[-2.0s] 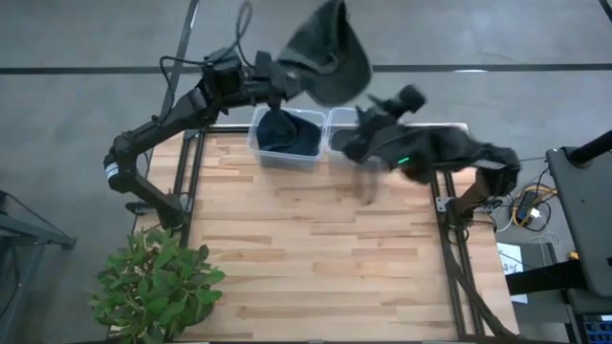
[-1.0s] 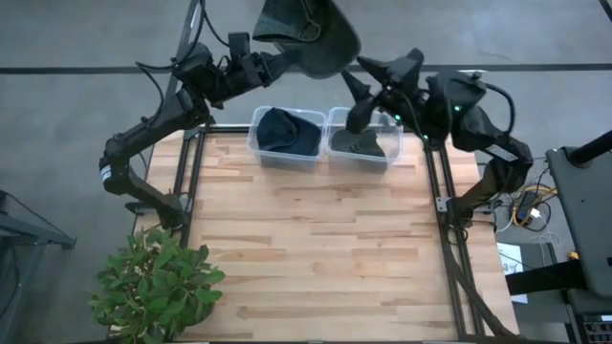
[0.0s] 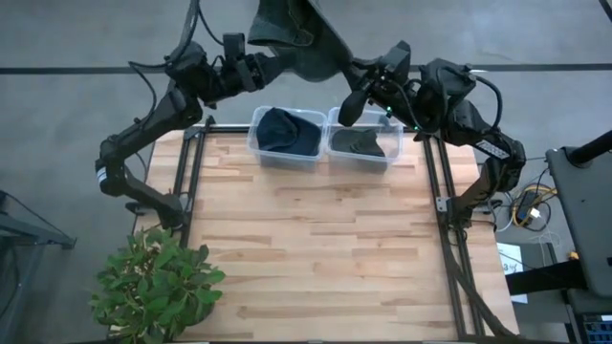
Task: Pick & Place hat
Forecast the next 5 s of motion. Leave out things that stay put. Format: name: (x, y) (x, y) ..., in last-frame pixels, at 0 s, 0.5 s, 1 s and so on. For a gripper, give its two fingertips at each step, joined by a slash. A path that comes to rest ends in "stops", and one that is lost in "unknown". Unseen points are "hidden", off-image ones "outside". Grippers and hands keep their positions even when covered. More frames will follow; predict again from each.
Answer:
dark green cap: (298, 35) (330, 37) (348, 57) (352, 86) (356, 115) (361, 130) (365, 134) stops
robot's left gripper: (295, 55)/(295, 55) (298, 75)/(299, 79) (287, 85)/(289, 91) stops
robot's right gripper: (337, 58)/(337, 58) (355, 48)/(355, 48) (379, 83)/(379, 83) (384, 108)/(384, 108) (371, 119)/(371, 119) (381, 138)/(383, 138) (388, 144)/(402, 143) (383, 115)/(388, 113) (384, 131)/(385, 131) (386, 154)/(386, 154) (375, 143)/(375, 143)

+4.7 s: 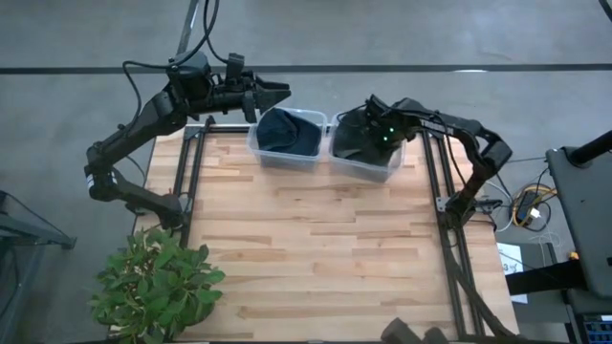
robot's left gripper: (288, 87)/(290, 91) (288, 87)/(290, 91) (288, 87)/(290, 91) (288, 87)/(289, 91) (288, 87)/(289, 91) (287, 85)/(289, 90) (290, 104)/(290, 104) (290, 135)/(290, 135) (266, 155)/(266, 155) (254, 170)/(254, 170) (248, 178)/(248, 178)
robot's right gripper: (382, 156)/(382, 156) (369, 121)/(369, 121) (359, 107)/(359, 107) (361, 120)/(361, 120) (360, 134)/(360, 134) (358, 114)/(358, 114) (336, 136)/(336, 136) (362, 169)/(362, 169) (372, 186)/(372, 186) (376, 194)/(376, 194) (376, 199)/(376, 199)

